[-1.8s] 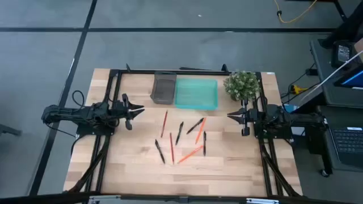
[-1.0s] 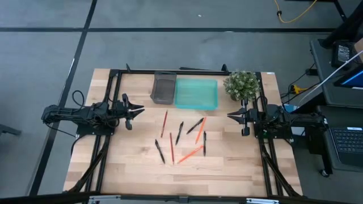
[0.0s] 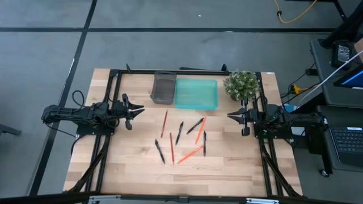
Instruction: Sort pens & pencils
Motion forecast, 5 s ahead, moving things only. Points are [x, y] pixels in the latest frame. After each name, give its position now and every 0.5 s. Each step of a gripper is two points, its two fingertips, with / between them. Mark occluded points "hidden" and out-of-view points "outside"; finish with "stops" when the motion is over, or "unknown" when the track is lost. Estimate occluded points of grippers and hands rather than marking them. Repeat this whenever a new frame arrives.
robot's left gripper: [144, 107]/[145, 110] [144, 107]/[145, 110] [144, 107]/[145, 110] [144, 107]/[145, 110] [144, 105]/[144, 108] [144, 106]/[144, 106] [149, 109]/[149, 109] [156, 108]/[156, 108] [165, 105]/[165, 105] stops
robot's right gripper: [227, 116]/[227, 115] [227, 116]/[227, 115] [227, 116]/[227, 115] [229, 115]/[229, 113] [228, 113]/[228, 112] [226, 112]/[226, 111] [224, 114]/[224, 113] [218, 115]/[218, 113] [199, 114]/[199, 113] [199, 111]/[199, 110] [199, 107]/[199, 106]

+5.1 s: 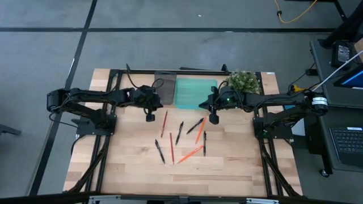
black pen: [160, 151] [160, 151] [160, 151] [160, 151] [160, 151] [160, 151] [160, 151] [160, 150] [159, 150] [158, 145] [155, 141]
robot's left gripper: [163, 107]/[163, 107] [160, 123]/[160, 123] [157, 135]/[157, 135] [157, 141]/[157, 141] [164, 141]/[163, 144] [161, 147]/[159, 151] [161, 149]/[158, 151] [161, 149]/[158, 152] [160, 150]/[160, 150] [159, 145]/[158, 146] [158, 142]/[158, 143]
robot's right gripper: [199, 107]/[199, 106] [199, 116]/[199, 115] [198, 118]/[199, 117] [198, 127]/[198, 126] [198, 133]/[198, 132] [199, 133]/[199, 132] [198, 133]/[198, 132] [199, 136]/[199, 135] stops

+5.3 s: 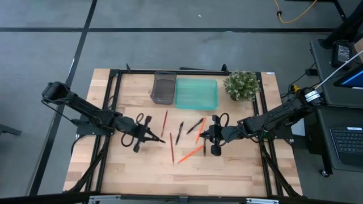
black pen: [154, 138] [146, 127] [146, 122] [146, 114] [147, 105] [151, 90] [154, 84] [164, 84] [164, 87] [163, 90] [163, 91]
robot's left gripper: [159, 139]/[159, 140] [156, 132]/[156, 133] [156, 124]/[156, 125] [154, 111]/[155, 111] [153, 100]/[153, 100] [156, 86]/[156, 87] [158, 82]/[158, 83] [166, 83]/[166, 83] [165, 88]/[165, 88] [163, 91]/[163, 92] [163, 92]/[163, 93]
robot's right gripper: [200, 137]/[200, 135] [200, 136]/[200, 135] [199, 134]/[200, 133] [199, 134]/[200, 133] [199, 132]/[199, 130] [198, 127]/[199, 126] [198, 123]/[199, 122] [198, 120]/[198, 119] [198, 117]/[198, 116] stops

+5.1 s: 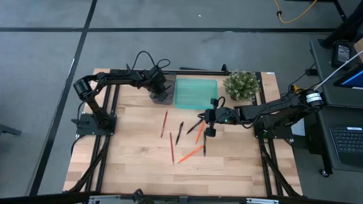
robot's left gripper: [163, 91]/[164, 92] [164, 90]/[166, 93] [165, 89]/[166, 91] [167, 102]/[167, 103] [169, 114]/[169, 114] [170, 114]/[170, 114] [178, 126]/[178, 126] [181, 130]/[181, 130] [180, 131]/[180, 131] stops
robot's right gripper: [198, 117]/[198, 116] [198, 117]/[198, 116] [199, 117]/[199, 116] [199, 117]/[200, 116] [199, 120]/[199, 119] [199, 122]/[199, 121] [200, 122]/[201, 121] [203, 125]/[204, 124] stops

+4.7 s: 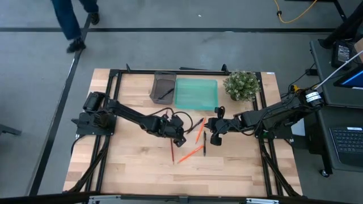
black pen: hidden hidden hidden hidden hidden [178, 134] [176, 132] [173, 131] [170, 123] [166, 110] [163, 97]
robot's left gripper: [179, 128]/[181, 131] [178, 132]/[181, 135] [176, 136]/[179, 139] [176, 136]/[177, 137] [177, 135]/[177, 136] [175, 131]/[175, 131] [176, 132]/[176, 132] [171, 132]/[171, 132] [171, 128]/[171, 129] [169, 117]/[170, 118] [163, 96]/[164, 97]

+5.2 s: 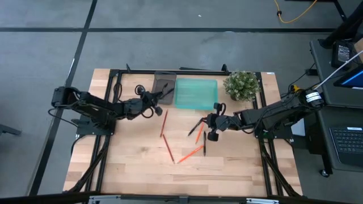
black pen: [161, 92] [162, 89] [163, 87] [164, 84] [164, 86] [162, 88] hidden [160, 88] stops
robot's left gripper: [162, 93]/[163, 93] [164, 88]/[165, 89] [165, 83]/[165, 84] [163, 85]/[164, 85] [161, 89]/[162, 89] [162, 89]/[163, 91] [166, 86]/[167, 89] [168, 100]/[169, 103] [163, 118]/[163, 121] [160, 124]/[160, 128] [160, 125]/[159, 128]
robot's right gripper: [202, 120]/[202, 119] [202, 117]/[202, 116] [202, 118]/[202, 117] [201, 119]/[202, 118] [201, 119]/[202, 118] [201, 119]/[202, 118] [201, 117]/[201, 116] [200, 117]/[201, 116] [201, 121]/[202, 118] [205, 133]/[208, 128] [203, 140]/[206, 136]

